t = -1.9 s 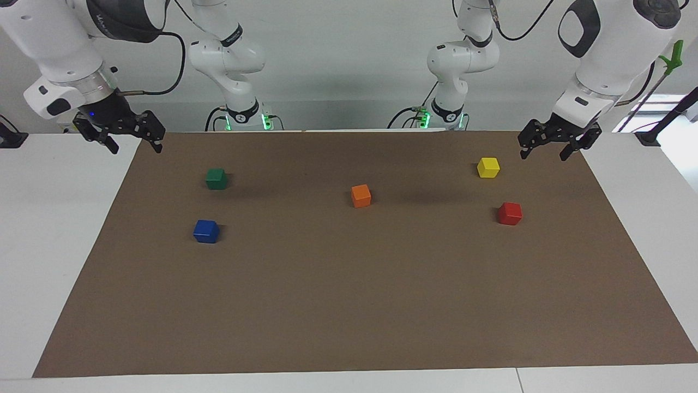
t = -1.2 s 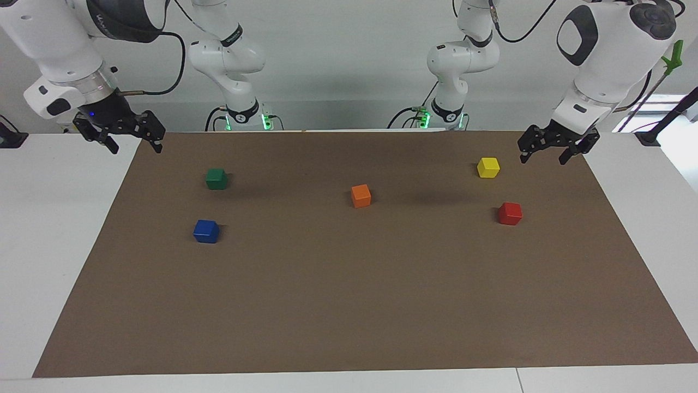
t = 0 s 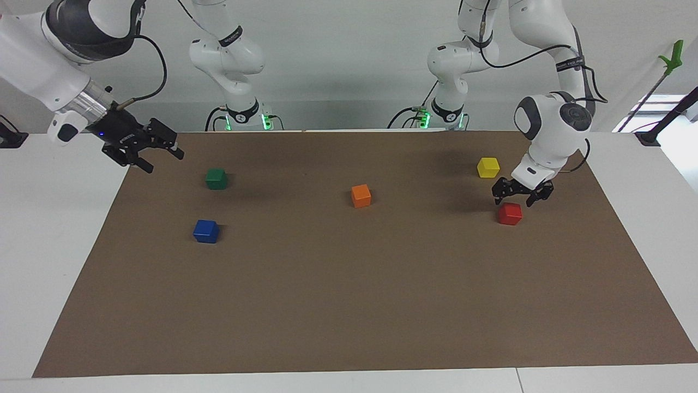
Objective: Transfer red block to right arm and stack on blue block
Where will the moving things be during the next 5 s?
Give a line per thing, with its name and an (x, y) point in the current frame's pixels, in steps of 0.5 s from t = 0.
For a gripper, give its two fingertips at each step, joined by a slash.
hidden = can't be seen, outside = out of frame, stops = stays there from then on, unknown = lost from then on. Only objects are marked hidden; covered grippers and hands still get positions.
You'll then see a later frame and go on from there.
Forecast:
red block: (509, 214) (509, 214) (509, 214) (509, 205) (473, 183) (439, 158) (410, 147) (391, 143) (381, 140) stops
robot's left gripper: (499, 203)/(528, 205) (498, 209)/(527, 211) (502, 213)/(519, 214) (508, 208)/(522, 203) (470, 191)/(477, 179) (439, 164)/(440, 149) (410, 154)/(410, 138) (387, 150)/(387, 134) (381, 149)/(381, 133) stops
robot's right gripper: (152, 169)/(181, 157) (189, 177)/(203, 156) (227, 170)/(230, 145) (269, 161)/(258, 135) (303, 158)/(283, 134) (332, 142)/(304, 122) (347, 149)/(322, 129) (369, 157)/(348, 134) (385, 157)/(364, 132) (395, 153)/(373, 127) (395, 152)/(379, 134)

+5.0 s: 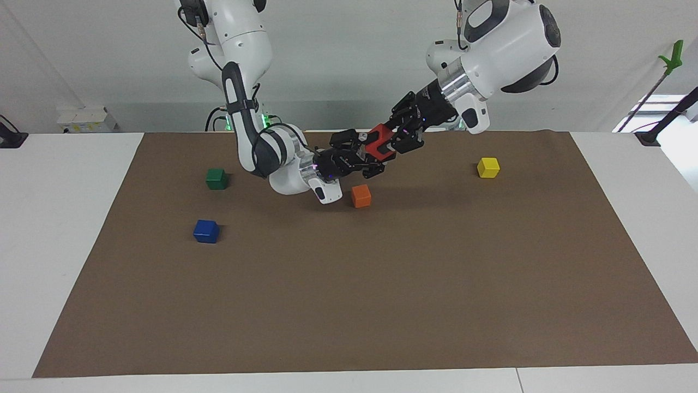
red block: (380, 142) (381, 142) (381, 145) (366, 151) (341, 135) (319, 130) (293, 119) (270, 127) (232, 140) (195, 149) (193, 178)
robot's left gripper: (381, 151)/(381, 134) (381, 152)/(381, 135) (381, 152)/(381, 124) (386, 153)/(386, 125) (436, 173)/(443, 150) (491, 179)/(512, 164) (520, 176)/(552, 169) (523, 170)/(558, 166) stops
robot's right gripper: (395, 152)/(379, 134) (394, 150)/(381, 136) (395, 153)/(382, 139) (379, 160)/(366, 146) (354, 148)/(345, 132) (330, 141)/(327, 124) (297, 132)/(302, 117) (272, 138)/(284, 127) (226, 150)/(245, 144) (187, 156)/(209, 155) (179, 183)/(201, 185)

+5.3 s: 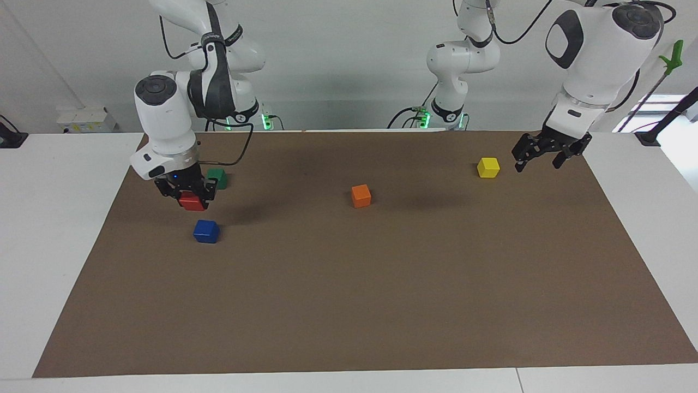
red block: (193, 199) (195, 211) (196, 218) (197, 221) stops
robot's right gripper: (183, 204)/(204, 206) (185, 217)/(206, 218) (186, 224)/(206, 225) (188, 227)/(208, 228) (189, 229)/(209, 230) (189, 229)/(208, 230) (188, 229)/(207, 230) (185, 228)/(209, 230) (180, 226)/(212, 229) (164, 214)/(200, 218) (148, 178)/(188, 180)

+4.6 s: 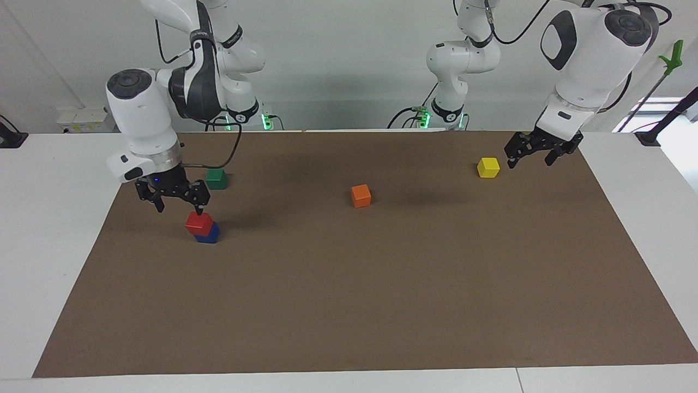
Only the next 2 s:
robot's right gripper: (162, 210)/(198, 213) (147, 167)/(187, 168) (133, 132)/(174, 131) (124, 136)/(165, 135) (123, 136)/(164, 135)

